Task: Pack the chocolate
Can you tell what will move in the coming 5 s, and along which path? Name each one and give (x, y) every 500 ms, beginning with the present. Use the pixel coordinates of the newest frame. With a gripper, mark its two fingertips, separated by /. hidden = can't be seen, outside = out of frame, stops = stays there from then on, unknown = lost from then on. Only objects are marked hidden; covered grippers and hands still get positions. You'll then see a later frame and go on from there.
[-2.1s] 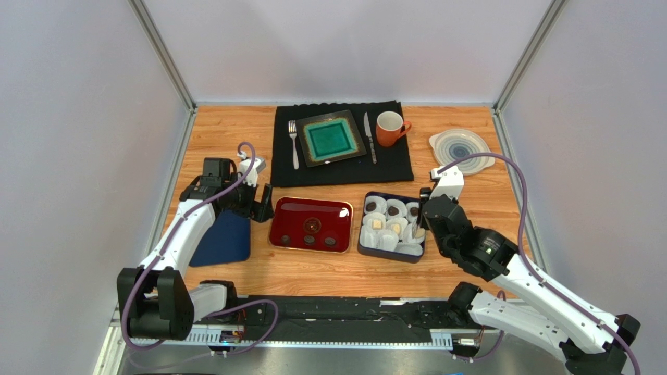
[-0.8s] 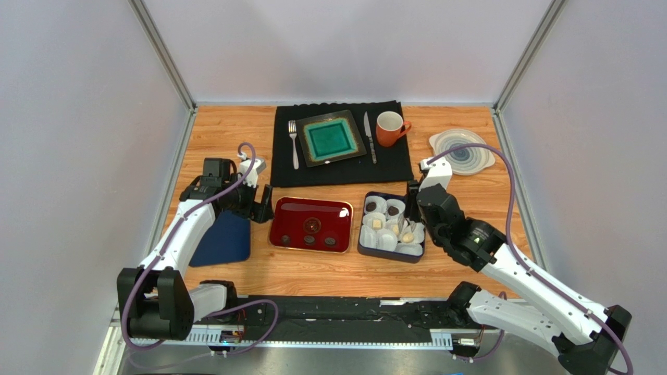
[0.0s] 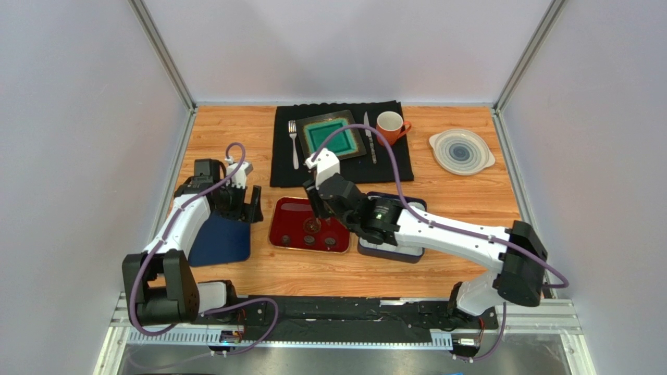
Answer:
dark round chocolate: (286, 240) (286, 240) (286, 240) (286, 239) (292, 234) (328, 211) (368, 223) (370, 230) (368, 237) stops
metal tongs: (315, 207) (281, 211) (278, 219) (279, 221) (287, 216) (328, 196) (370, 207) (371, 212) (367, 216) (357, 211) (321, 213)
robot's right gripper: (310, 197)/(320, 190) (276, 204)/(286, 197) (271, 210)/(281, 203) (271, 213)/(280, 206) (274, 210)/(281, 205) (329, 182)/(336, 178) (369, 198)/(376, 196) (367, 203)/(374, 200) (364, 204)/(376, 200) (355, 195)/(366, 190) (311, 204)/(322, 198)

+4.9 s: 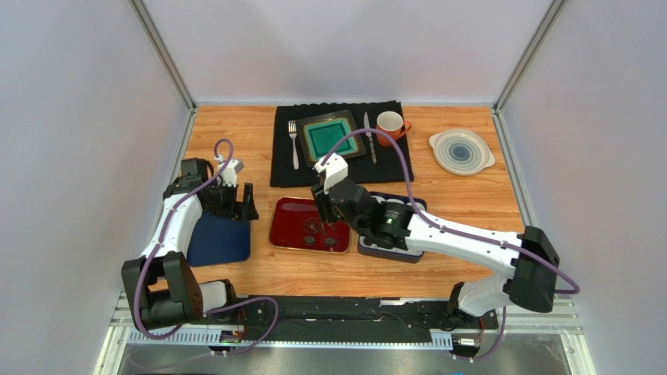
dark round chocolate: (310, 240) (310, 240) (312, 241) (314, 239) (324, 225) (366, 226) (384, 234) (386, 244) (386, 245) (386, 245) hidden
metal tongs: (322, 213) (310, 219) (306, 222) (307, 221) (321, 208) (366, 208) (385, 216) (388, 218) (360, 212) (332, 218) (326, 221)
robot's right gripper: (315, 201)/(325, 195) (299, 210)/(309, 203) (296, 212)/(306, 206) (295, 214)/(304, 207) (310, 198)/(316, 193) (369, 194)/(376, 192) (384, 207)/(392, 205) (383, 207)/(394, 204) (353, 200)/(363, 195) (324, 210)/(333, 204) (315, 212)/(326, 205)

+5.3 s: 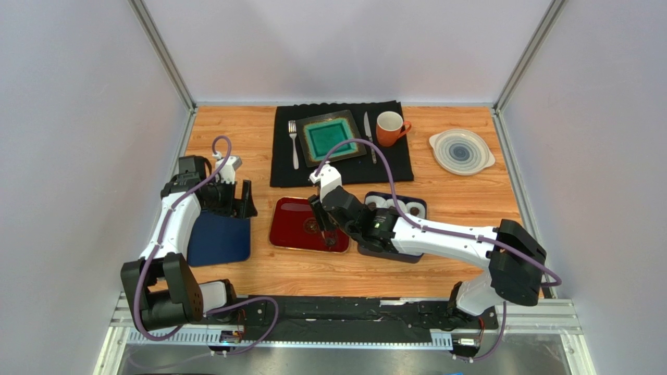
dark round chocolate: (330, 242) (333, 243) (341, 230) (396, 232) (408, 245) (408, 248) stops
metal tongs: (324, 223) (326, 223) (340, 212) (401, 213) (412, 225) (412, 227) (422, 223) (439, 223) (442, 227) stops
robot's left gripper: (234, 210)/(256, 213) (233, 210)/(255, 213) (233, 210)/(255, 213) (233, 210)/(255, 213) (232, 208)/(255, 211) (233, 208)/(255, 211) (233, 208)/(255, 211) (233, 207)/(256, 211) (230, 211)/(253, 215) (235, 227)/(252, 230) (243, 225)/(251, 227)
robot's right gripper: (314, 213)/(325, 206) (317, 215)/(325, 210) (333, 200)/(339, 197) (395, 201)/(402, 199) (408, 215)/(415, 213) (407, 216)/(419, 214) (419, 212)/(427, 211) (446, 207)/(451, 208) (447, 210)/(451, 212) (442, 220)/(448, 223) (438, 219)/(452, 227)

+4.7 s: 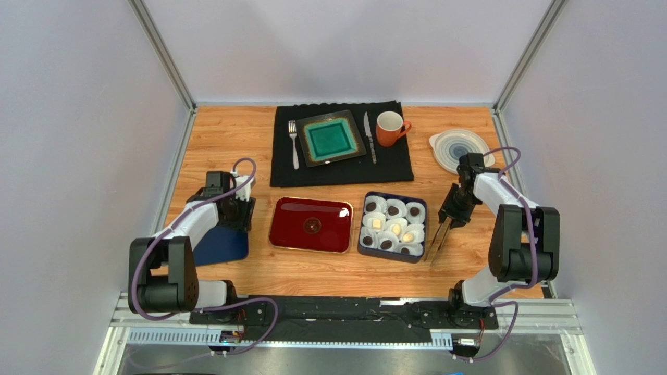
dark blue square lid: (219, 234) (222, 223) (222, 208) (269, 177) (276, 139) (269, 131) (266, 131) (268, 132) (267, 132) (268, 132) (275, 127)
robot's left gripper: (240, 226)/(251, 228) (249, 223)/(249, 223) (246, 209)/(246, 209) (264, 160)/(264, 160) (273, 152)/(273, 152) (252, 157)/(252, 157) (253, 154)/(253, 154) (255, 154)/(255, 154) (256, 154)/(256, 154) (256, 154)/(256, 154) (259, 148)/(259, 148)
robot's right gripper: (441, 221)/(449, 225) (434, 217)/(454, 228) (442, 186)/(467, 204) (415, 164)/(436, 172) (362, 171)/(366, 165) (335, 135)/(326, 133) (298, 98)/(283, 101) (288, 84)/(266, 89) (298, 82)/(273, 86) (289, 88)/(263, 89) (303, 101)/(282, 104)

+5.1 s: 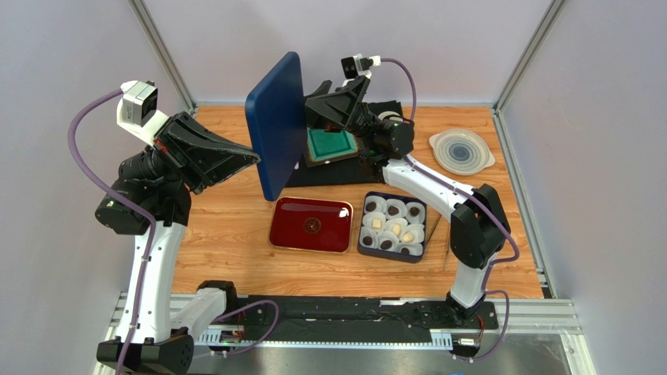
dark blue square lid: (277, 125) (286, 125) (293, 122) (305, 122) (367, 141) (386, 200) (392, 211) (400, 211) (400, 219) (405, 223) (408, 227)
robot's left gripper: (259, 148)/(259, 148) (254, 133)/(254, 133) (241, 110)/(241, 110) (251, 124)/(251, 124) (256, 138)/(256, 138) (262, 164)/(262, 164) (265, 172)/(265, 172) stops
robot's right gripper: (307, 99)/(285, 101) (313, 110)/(295, 110) (311, 111)/(303, 112) (324, 126)/(322, 126) (368, 139)/(368, 139) (387, 197)/(388, 199) (392, 212)/(393, 214) (404, 206)/(404, 207) (403, 212)/(404, 216) (404, 221)/(410, 232) (409, 229)/(421, 242)

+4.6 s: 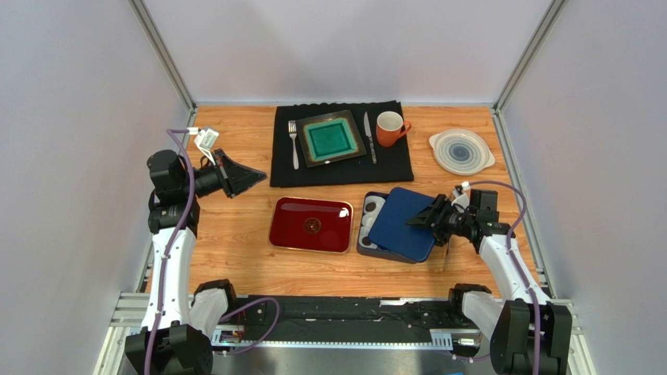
dark blue square lid: (405, 224) (408, 228) (409, 232) (406, 239) (409, 244) (409, 244) (409, 244) (408, 244) (405, 243) (395, 242) (391, 243)
robot's right gripper: (405, 221)/(413, 232) (411, 227)/(423, 240) (417, 226)/(439, 244) (423, 225)/(446, 243) (420, 227)/(444, 246) (421, 228)/(446, 246) (429, 234)/(451, 257) (427, 235)/(444, 261) (424, 228)/(438, 254) (413, 215)/(429, 240) (414, 196)/(432, 221)

